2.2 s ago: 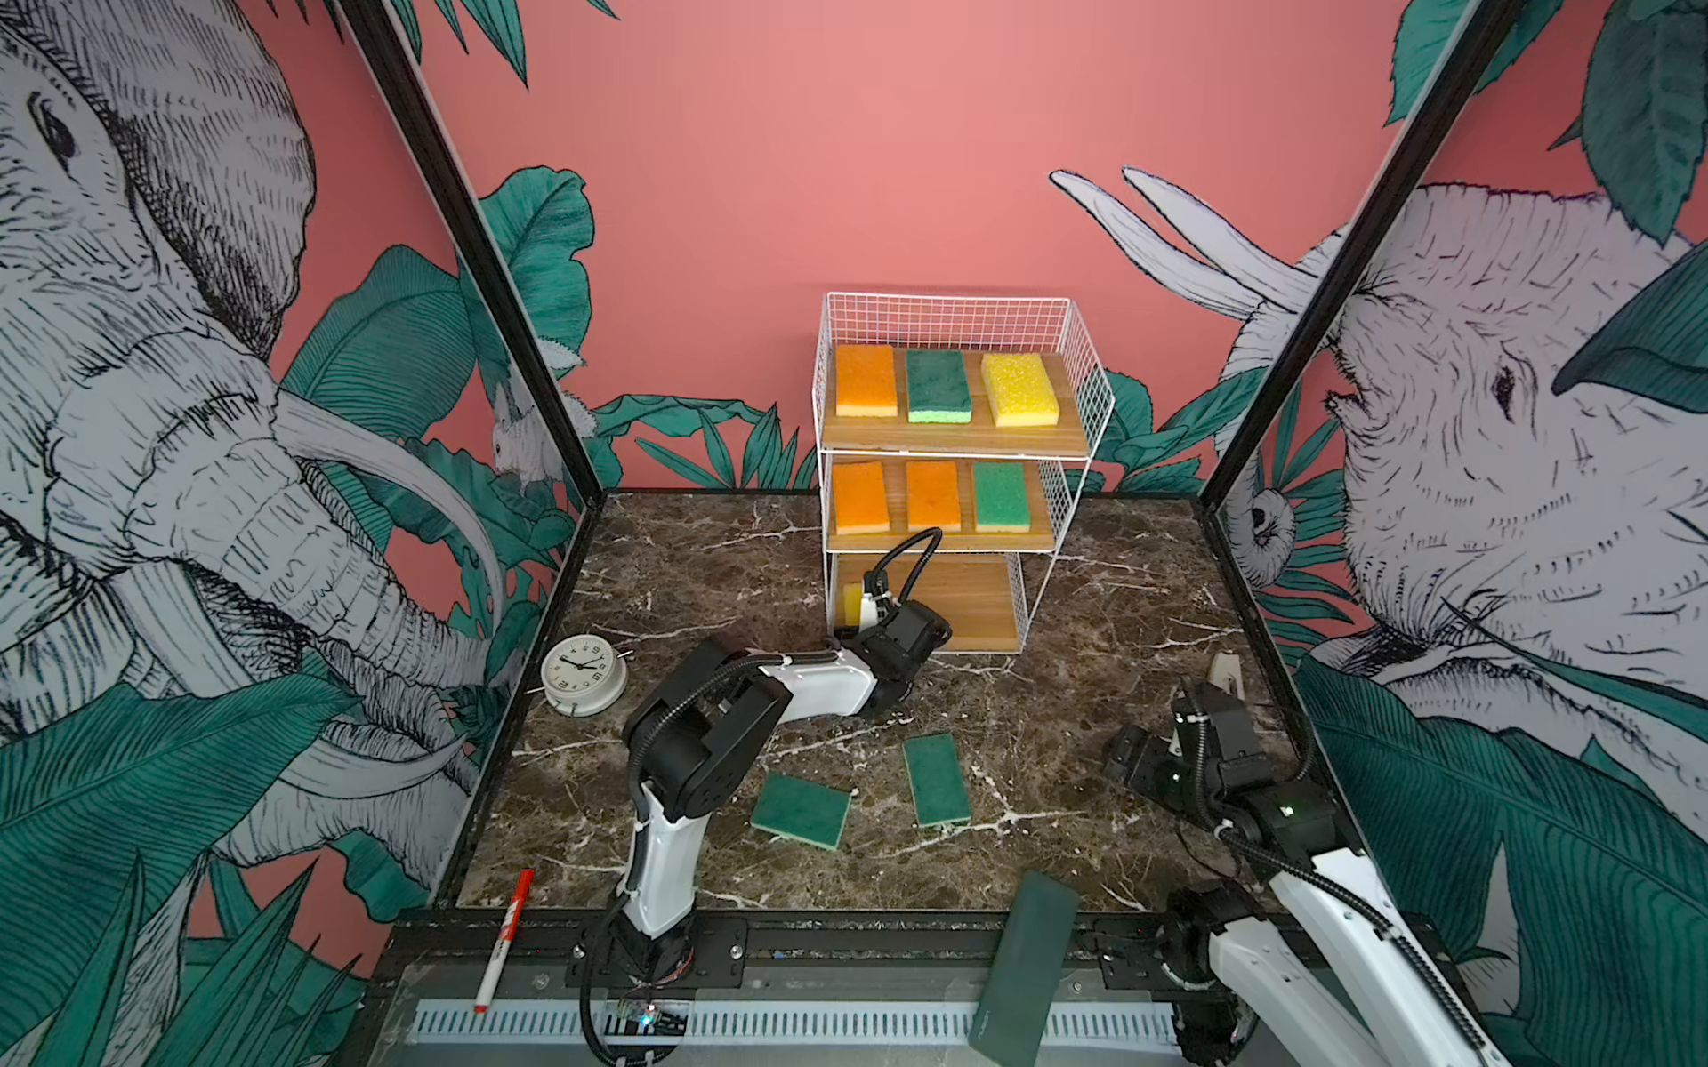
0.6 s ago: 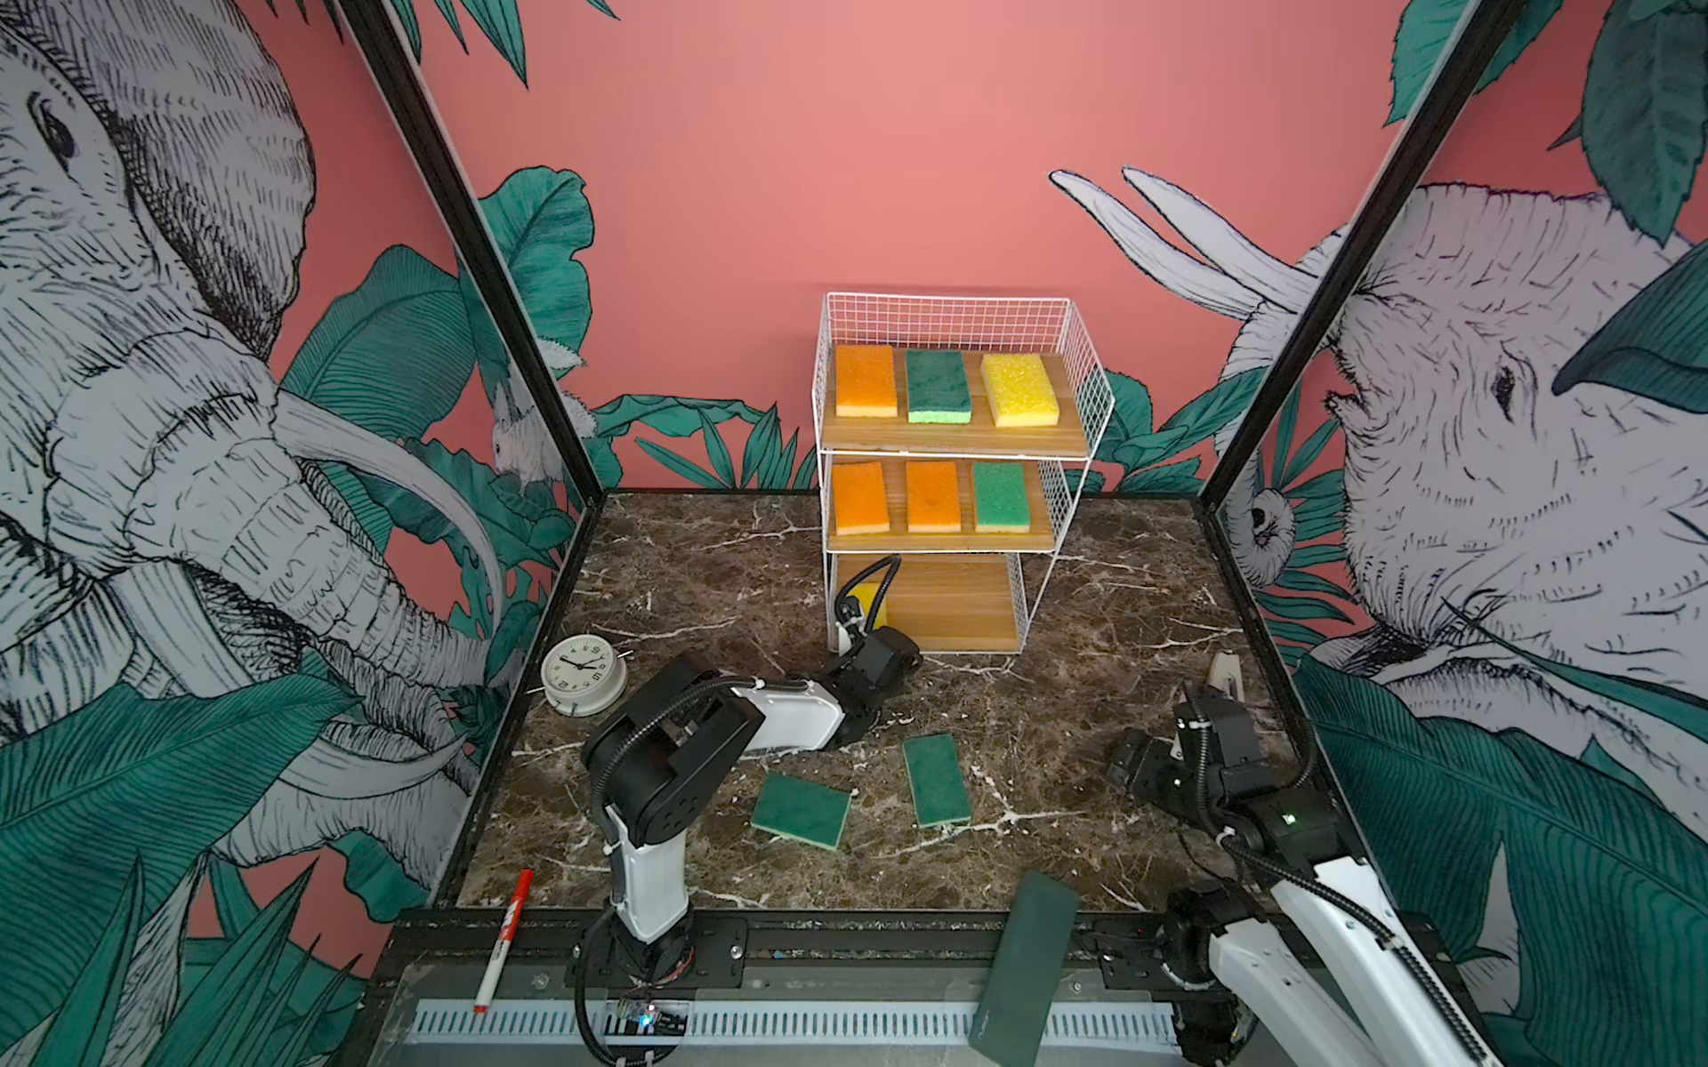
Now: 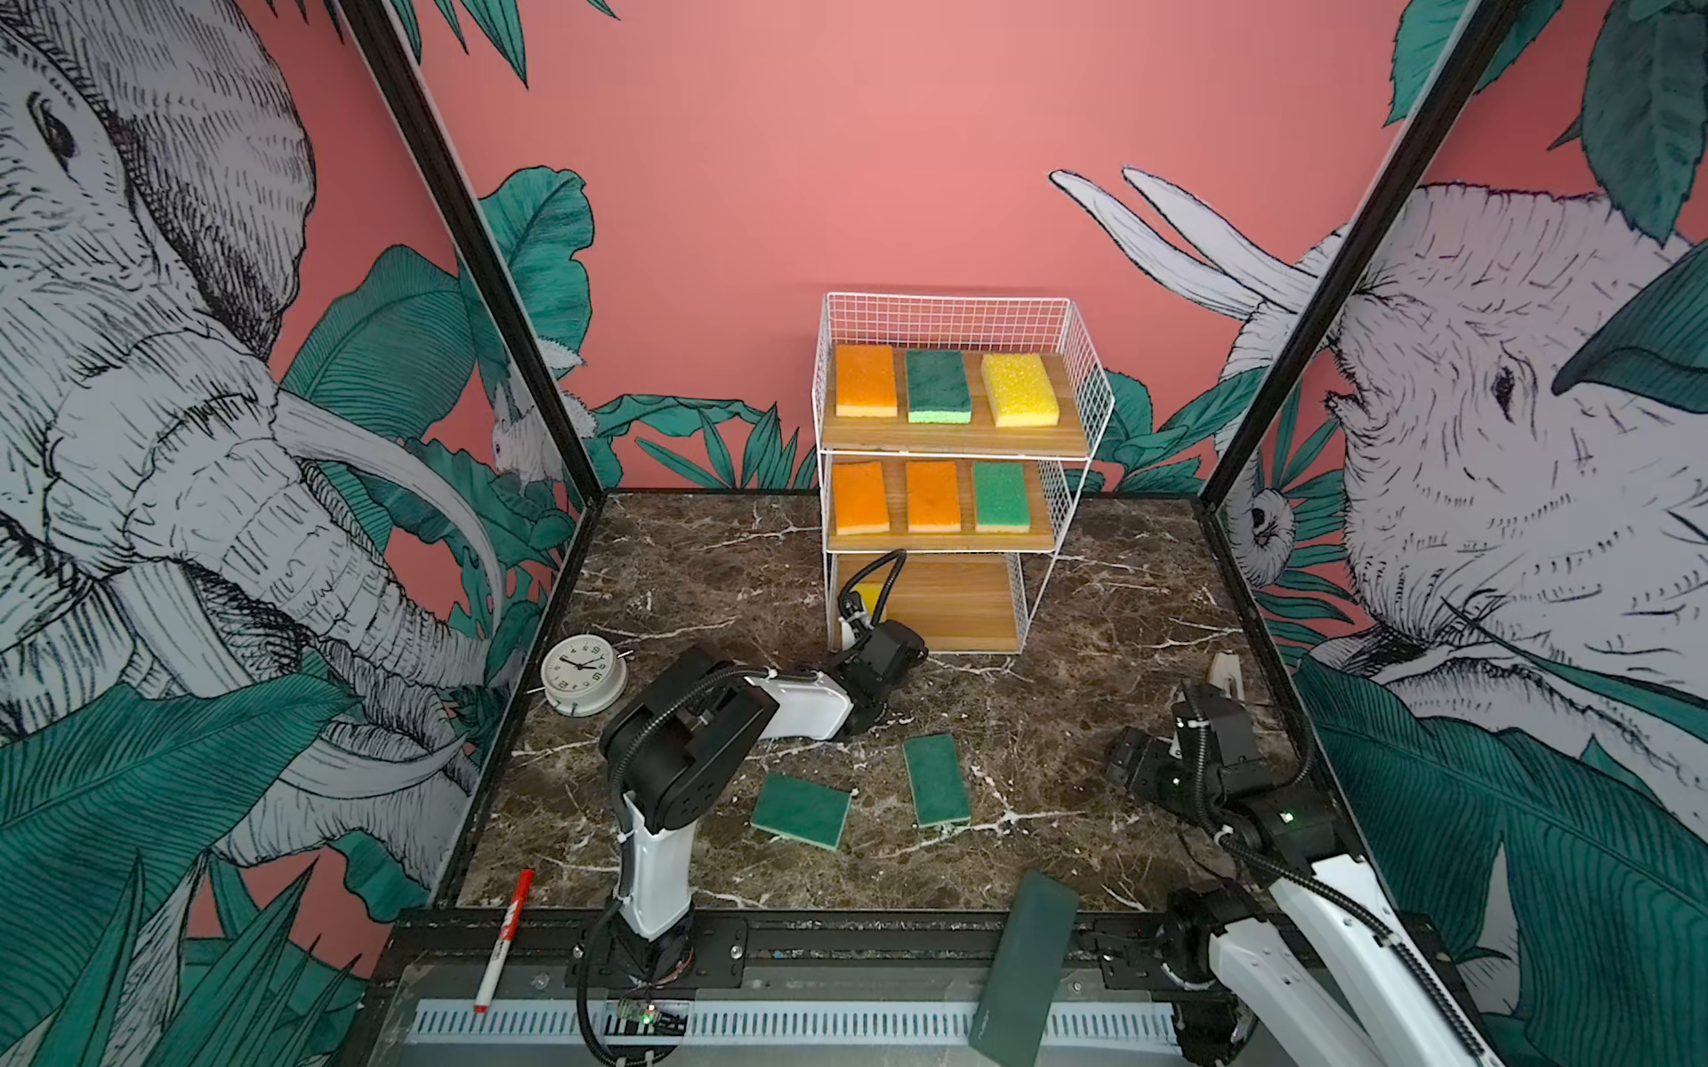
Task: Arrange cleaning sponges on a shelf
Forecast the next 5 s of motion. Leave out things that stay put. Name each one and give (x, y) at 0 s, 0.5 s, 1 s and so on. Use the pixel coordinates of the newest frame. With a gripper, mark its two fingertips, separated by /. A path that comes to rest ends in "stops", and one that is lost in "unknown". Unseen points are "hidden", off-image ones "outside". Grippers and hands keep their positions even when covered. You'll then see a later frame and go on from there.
robot's left gripper: (860, 652)/(881, 647) (858, 642)/(879, 636) (853, 640)/(874, 634) (845, 644)/(867, 637) (835, 642)/(864, 636) (797, 623)/(831, 618) (724, 665)/(773, 661) (720, 679)/(770, 675) (722, 699)/(765, 685) stops
robot's right gripper: (1108, 751)/(1170, 781) (1111, 750)/(1173, 781) (1110, 750)/(1173, 781) (1109, 751)/(1172, 781) (1110, 751)/(1173, 781) (1113, 755)/(1175, 786) (1083, 761)/(1141, 787) (1000, 770)/(1062, 774) (934, 783)/(993, 775) (914, 804)/(976, 788) (916, 818)/(980, 800)

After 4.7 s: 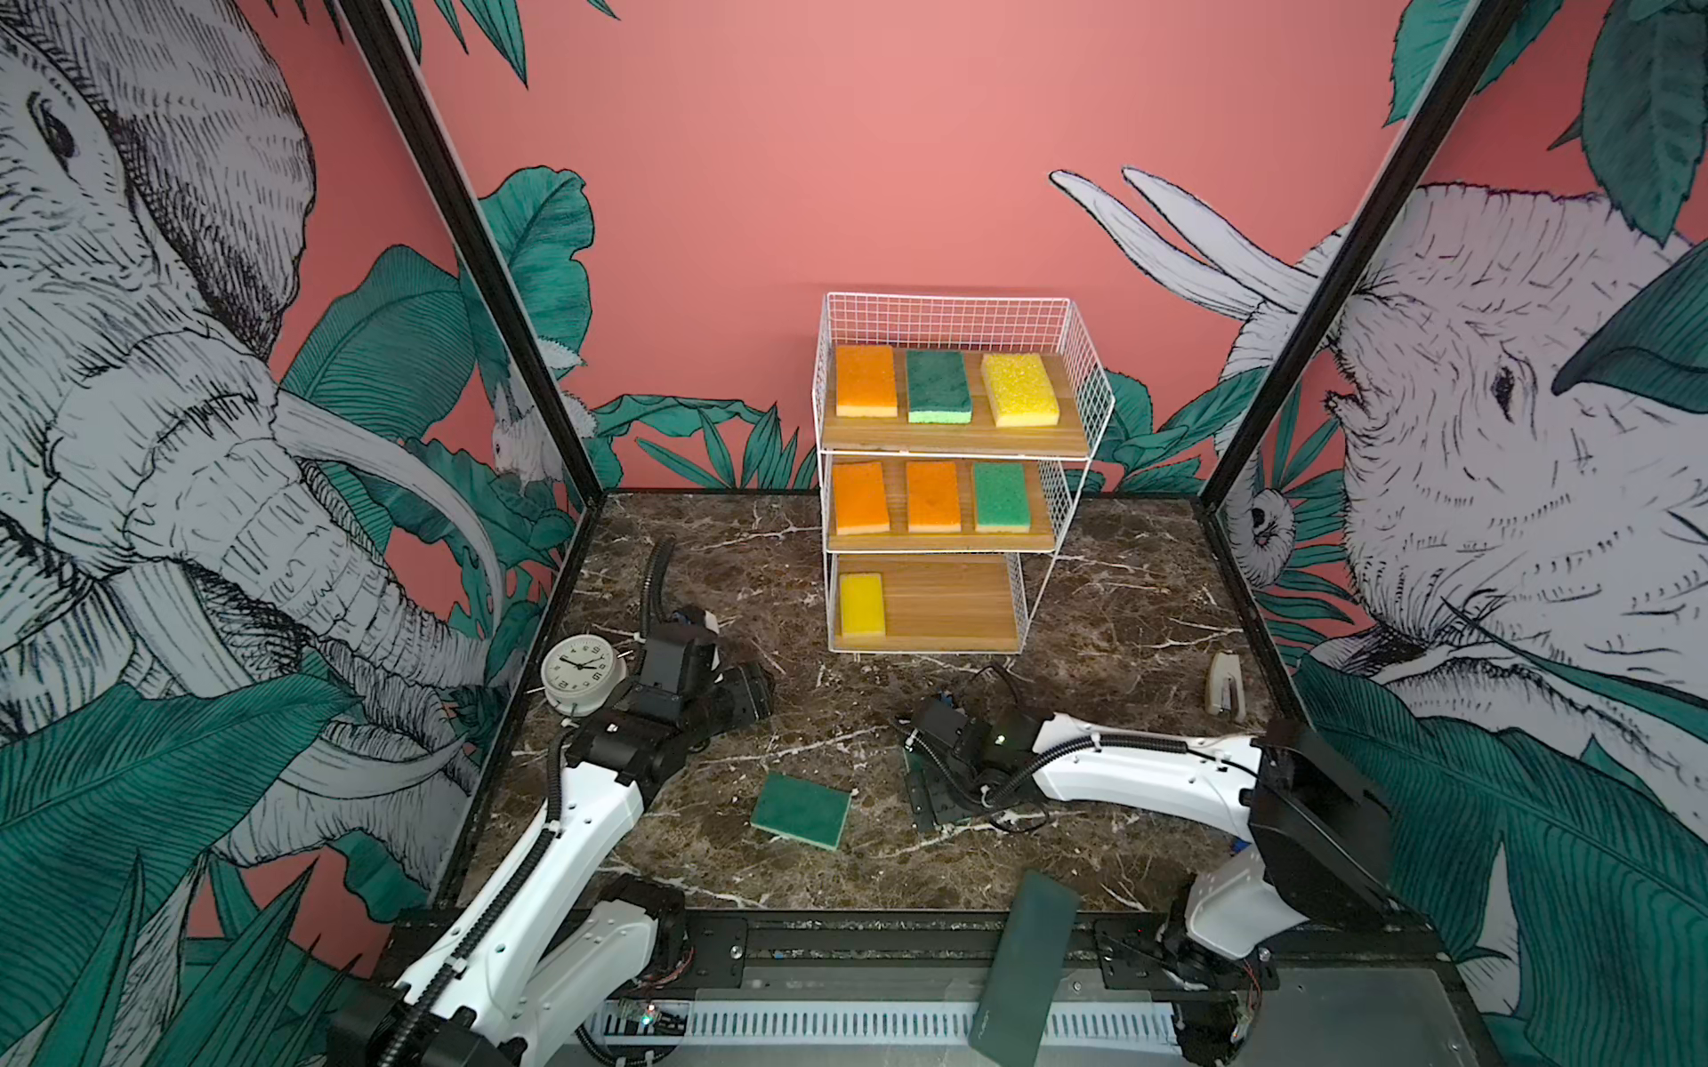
dark green sponge: (937, 779) (937, 779) hidden hidden hidden hidden (975, 649) (977, 639) (978, 628) stops
robot's right gripper: (919, 809)/(983, 792) (912, 821)/(974, 803) (924, 823)/(961, 812) (927, 813)/(967, 803) (959, 751)/(999, 745) (967, 700)/(1006, 697) (959, 672)/(996, 667) (964, 651)/(1002, 645) (965, 636)/(1002, 631) stops

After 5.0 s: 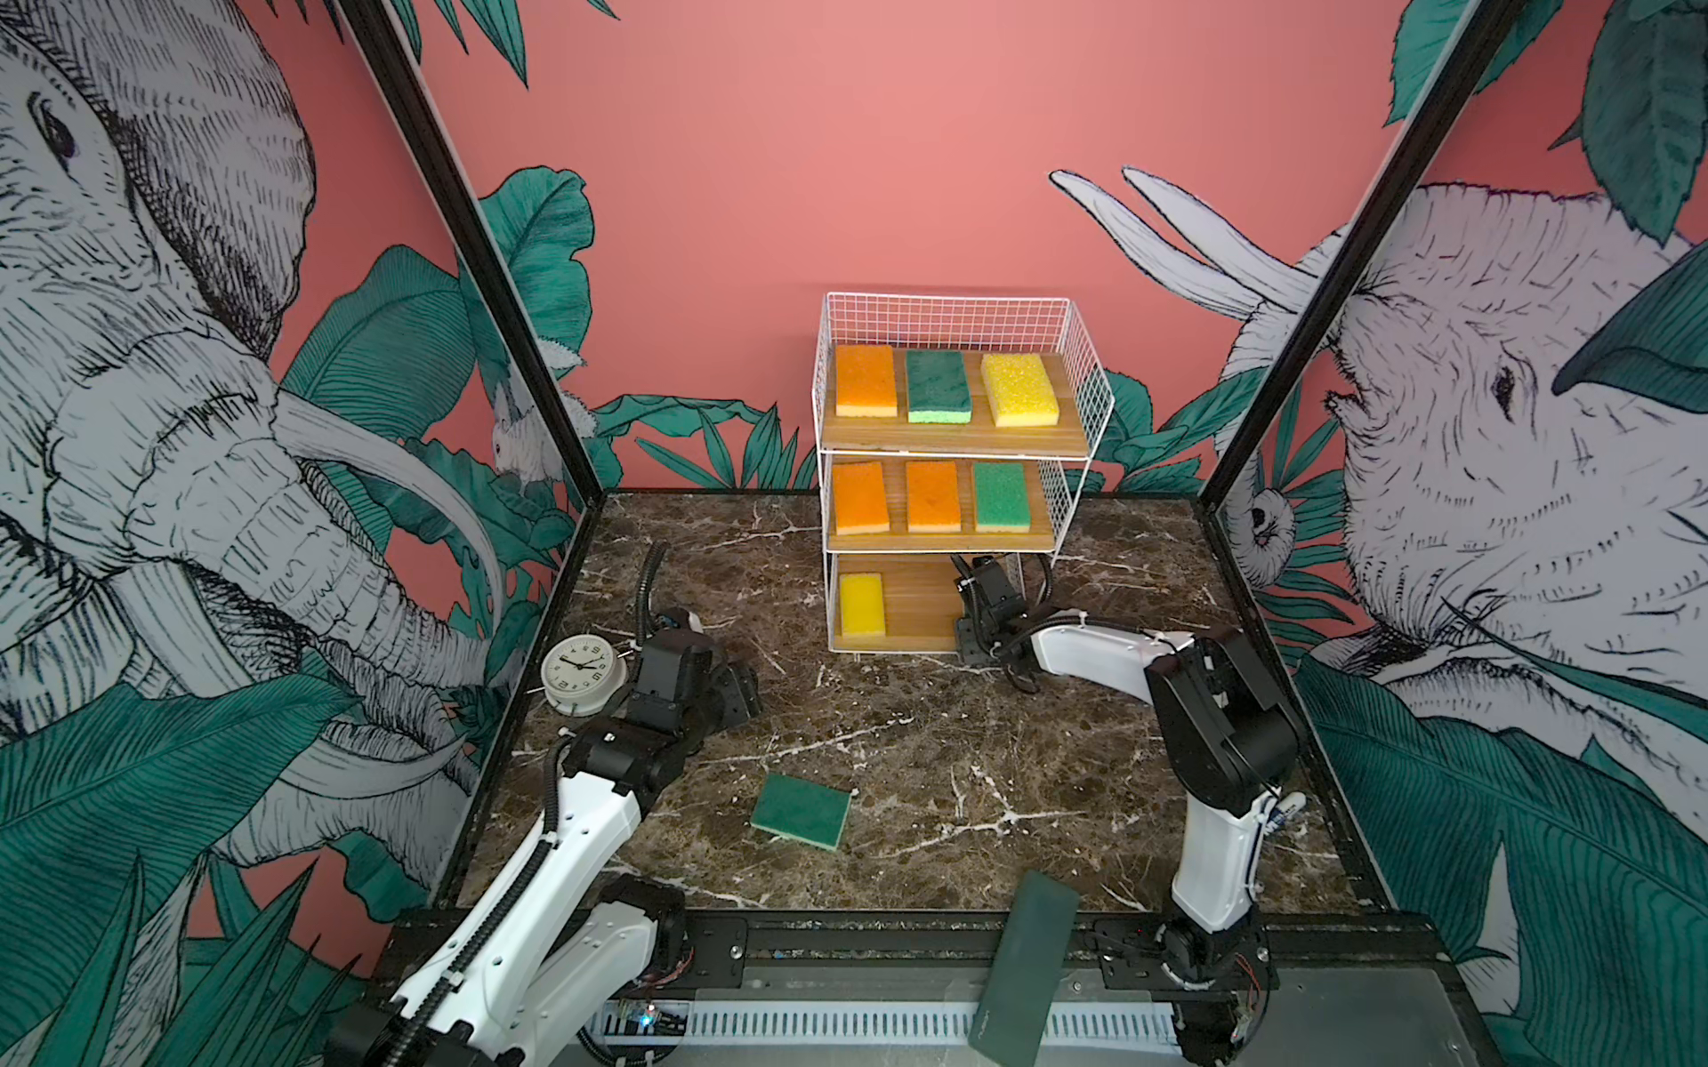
robot's left gripper: (708, 693)/(754, 676) (708, 692)/(754, 676) (708, 697)/(753, 681) (704, 702)/(750, 685) (701, 701)/(747, 685) (699, 703)/(746, 687) (697, 704)/(745, 688) (698, 705)/(746, 689) (692, 743)/(742, 725) (724, 799)/(773, 782) (753, 821)/(794, 801)
robot's right gripper: (966, 636)/(1007, 630) (961, 634)/(1008, 628) (963, 639)/(1011, 633) (979, 644)/(998, 642) (976, 646)/(993, 645) (974, 642)/(991, 641) (976, 634)/(993, 634) (972, 639)/(996, 638) (994, 633)/(1034, 632) (1017, 689)/(1074, 688) (1001, 723)/(1063, 718)

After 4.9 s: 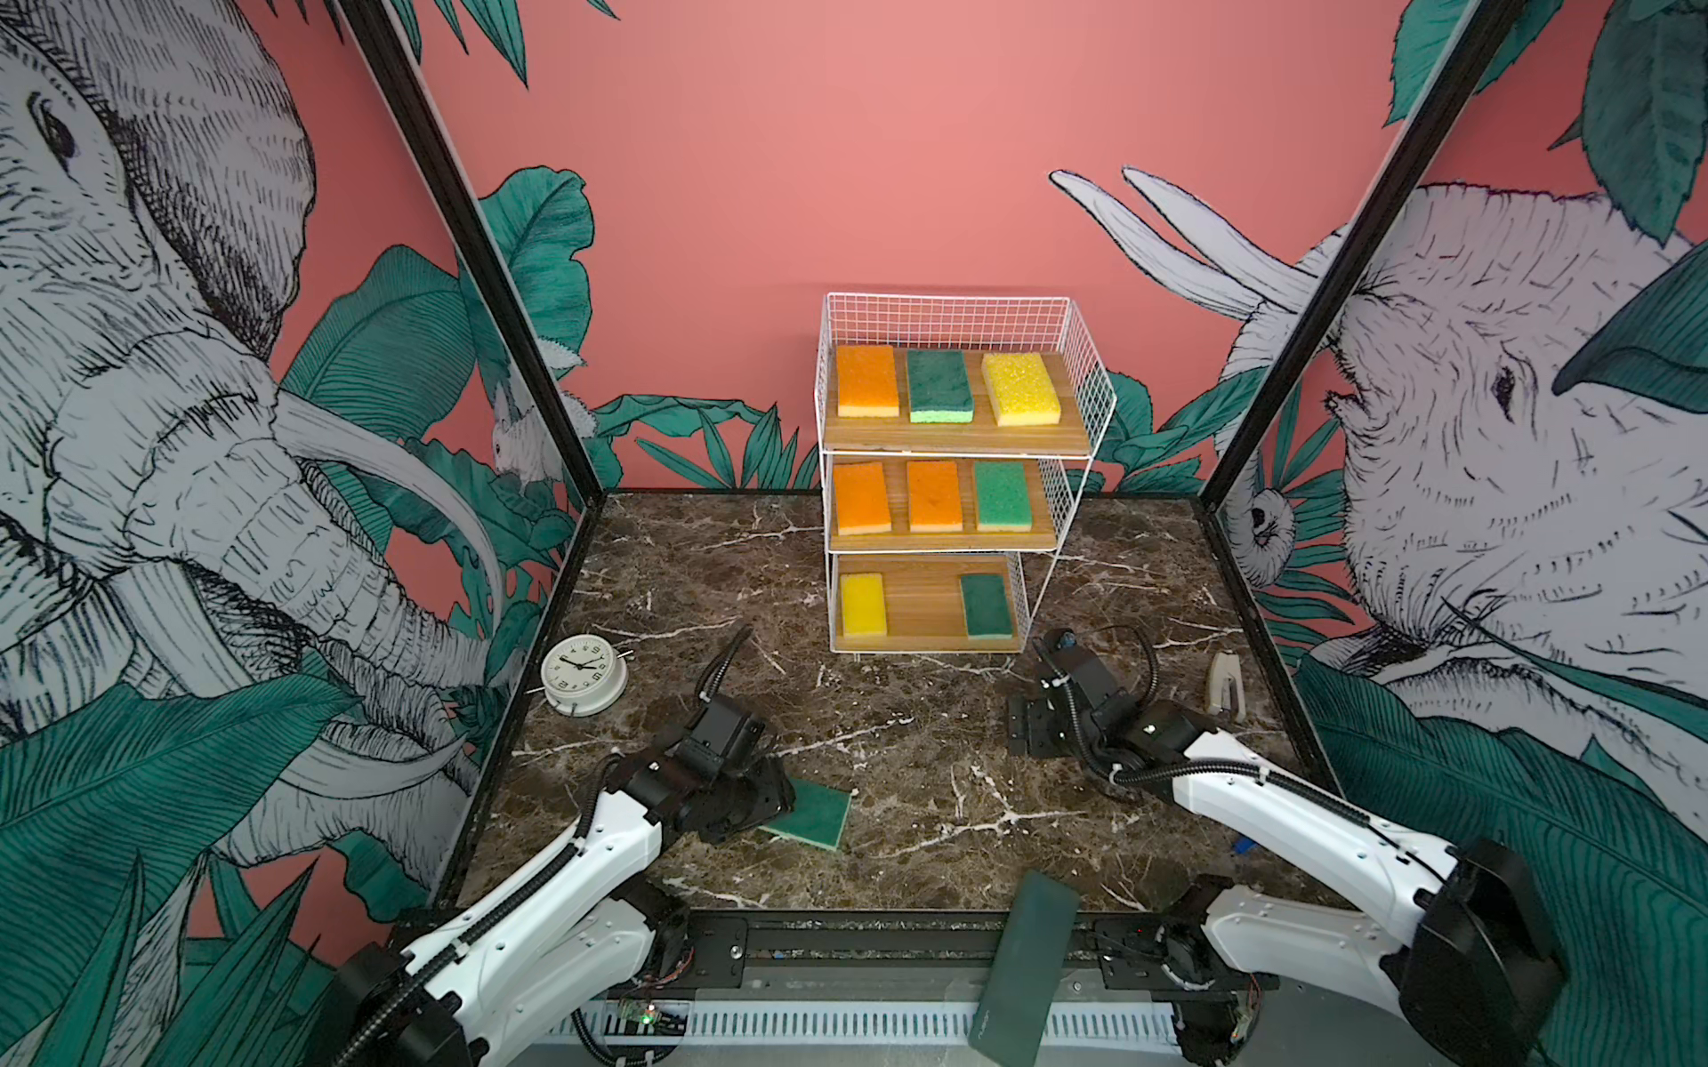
dark green sponge: (801, 811) (808, 804) (819, 794) (833, 782) (833, 782) (833, 782) (835, 782) hidden hidden hidden hidden
robot's left gripper: (751, 814)/(793, 796) (762, 823)/(797, 803) (788, 781)/(819, 764) (838, 711)/(873, 701) (796, 744)/(850, 744) (786, 789)/(843, 803) (794, 801)/(851, 818) (793, 804)/(850, 820) (793, 807)/(847, 824) (803, 807)/(848, 821) (855, 765)/(899, 772)
robot's right gripper: (1005, 719)/(1068, 715) (989, 720)/(1049, 716) (985, 722)/(1042, 717) (994, 738)/(1051, 735) (1000, 746)/(1061, 743) (1007, 755)/(1070, 756) (1019, 763)/(1082, 769) (1023, 763)/(1086, 771) (1029, 758)/(1094, 767) (1032, 757)/(1097, 767) (1048, 758)/(1115, 769)

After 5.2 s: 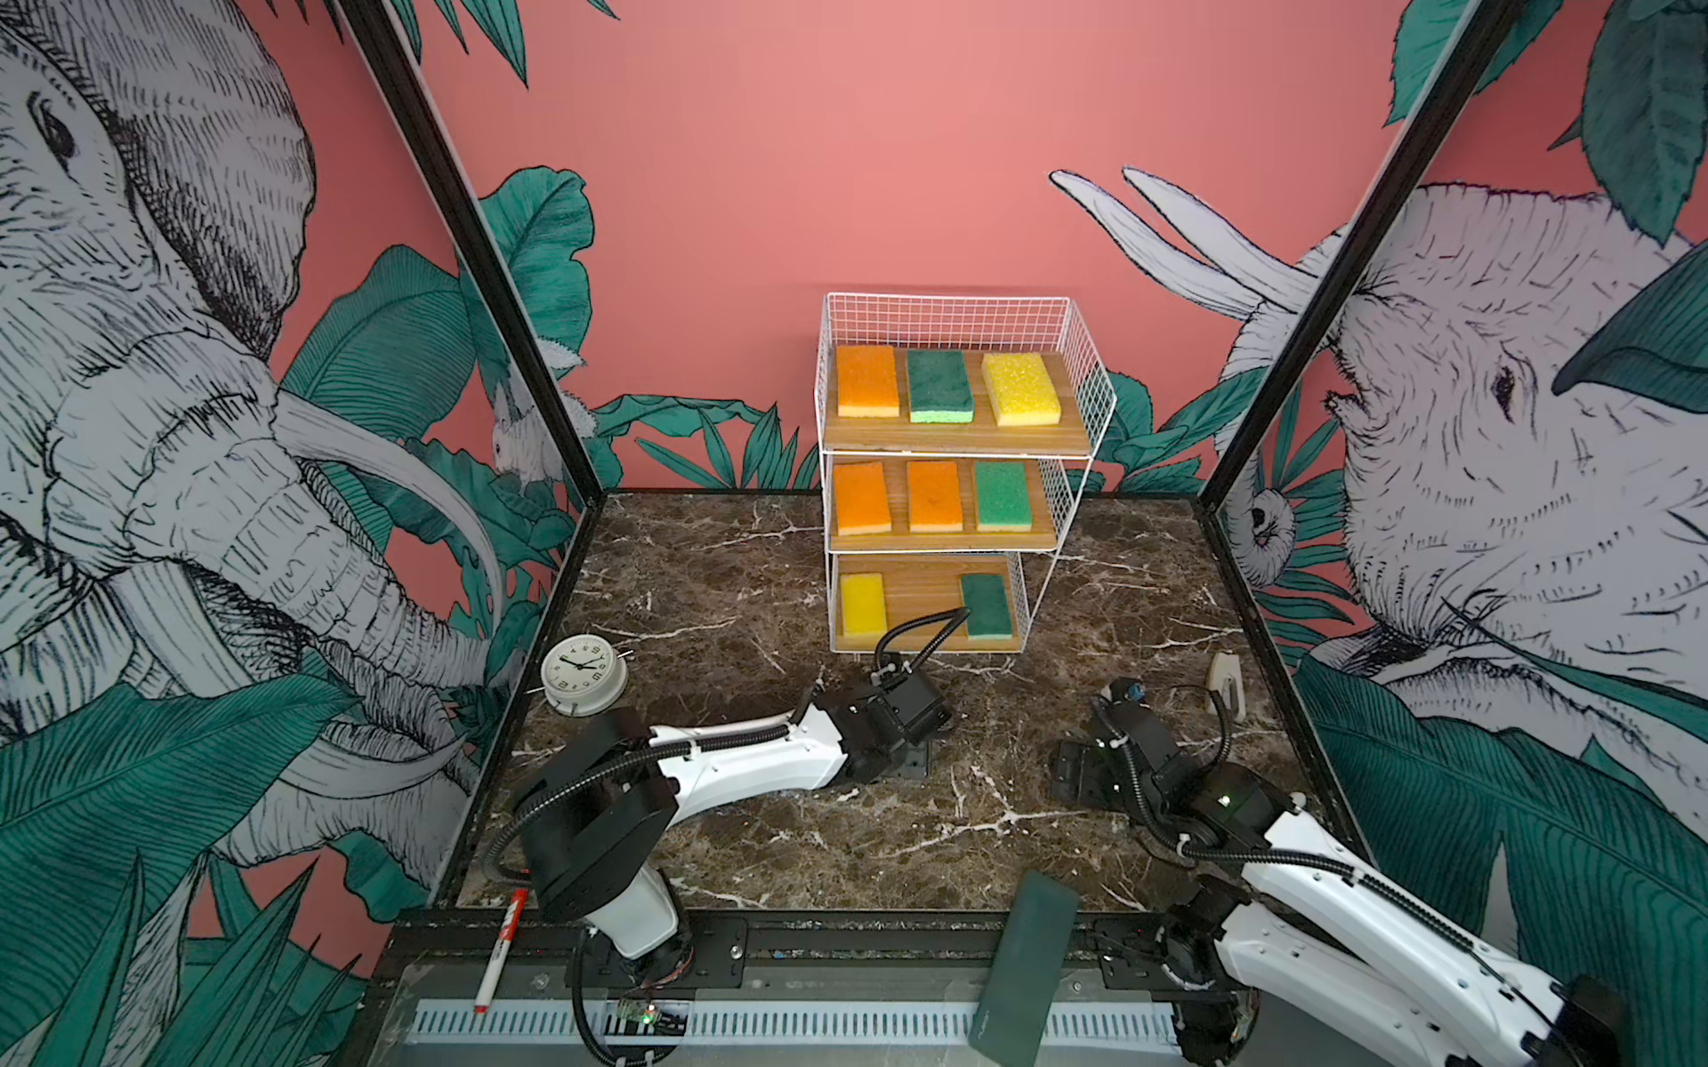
dark green sponge: hidden (923, 688) (937, 643) (936, 625) stops
robot's left gripper: (876, 746)/(920, 749) (909, 707)/(951, 710) (919, 669)/(960, 671) (917, 657)/(959, 659) (914, 646)/(955, 647) stops

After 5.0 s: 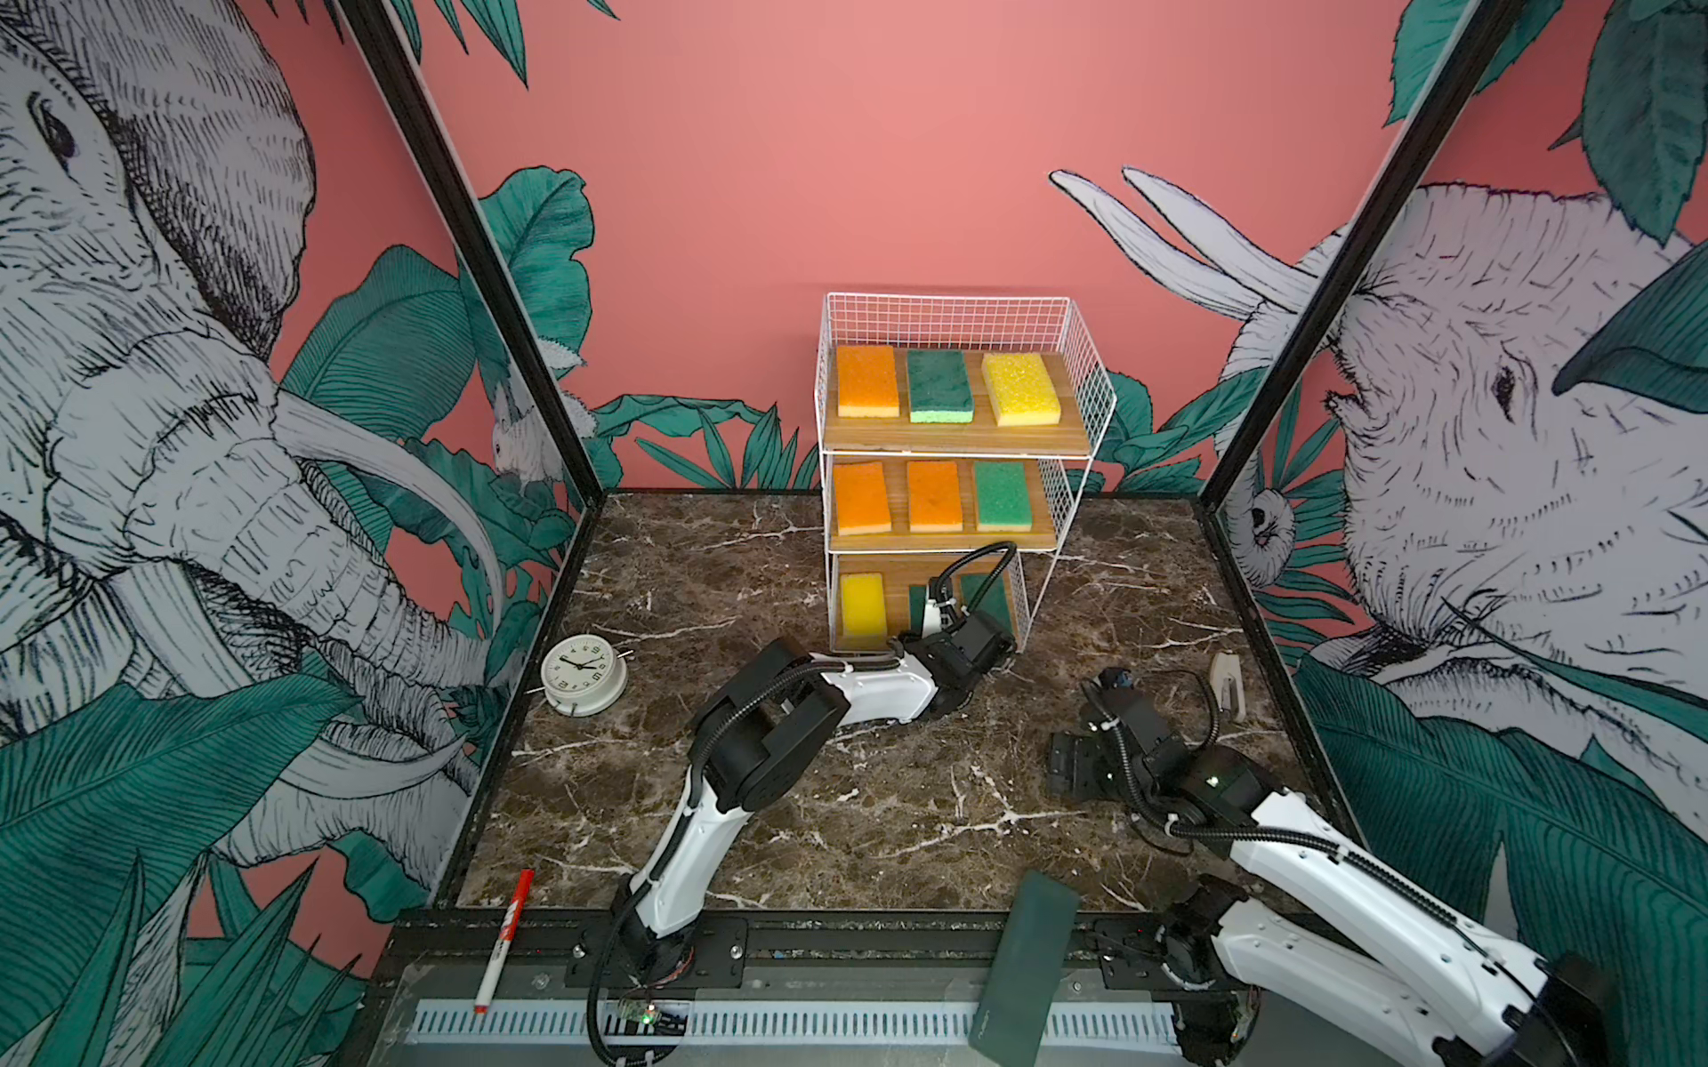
robot's left gripper: (912, 634)/(956, 634) (910, 641)/(958, 640) (921, 669)/(949, 668) (922, 667)/(942, 665) (933, 666)/(941, 665) (931, 661)/(940, 659) (930, 647)/(939, 645) (935, 638)/(944, 635) (936, 634)/(945, 632) (933, 628)/(942, 626) (899, 631)/(911, 629)

